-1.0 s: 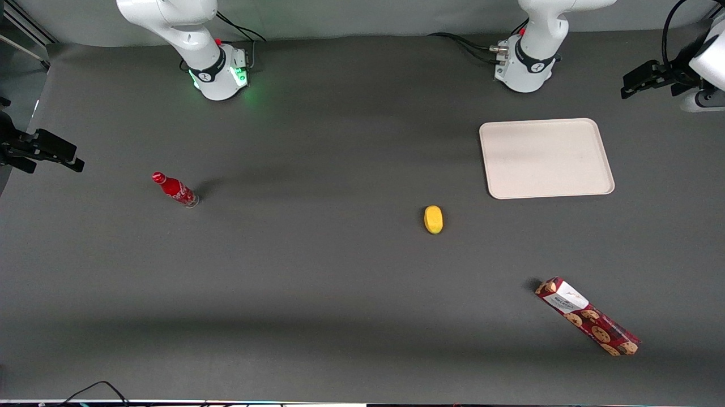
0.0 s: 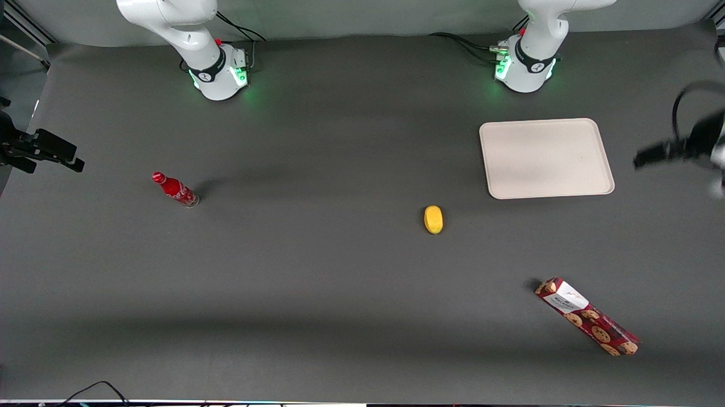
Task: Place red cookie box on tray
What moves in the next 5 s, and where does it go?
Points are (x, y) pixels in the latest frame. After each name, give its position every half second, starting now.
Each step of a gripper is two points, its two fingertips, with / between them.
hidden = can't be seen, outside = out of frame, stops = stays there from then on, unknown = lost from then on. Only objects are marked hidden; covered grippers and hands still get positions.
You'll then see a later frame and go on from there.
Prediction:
red cookie box: (587, 317) (587, 317) (587, 317) (588, 316) (590, 315) (633, 295) (683, 196) (675, 142) (637, 143) (615, 149) (610, 150)
gripper: (635, 167)/(679, 159) (596, 268)/(625, 250) (577, 306)/(598, 286) (569, 310)/(580, 298) (575, 305)/(577, 303) (620, 283)/(622, 281) (697, 182)/(700, 180) (675, 117)/(679, 116) (636, 132)/(638, 131) (617, 135)/(620, 134) (611, 139)/(617, 138)

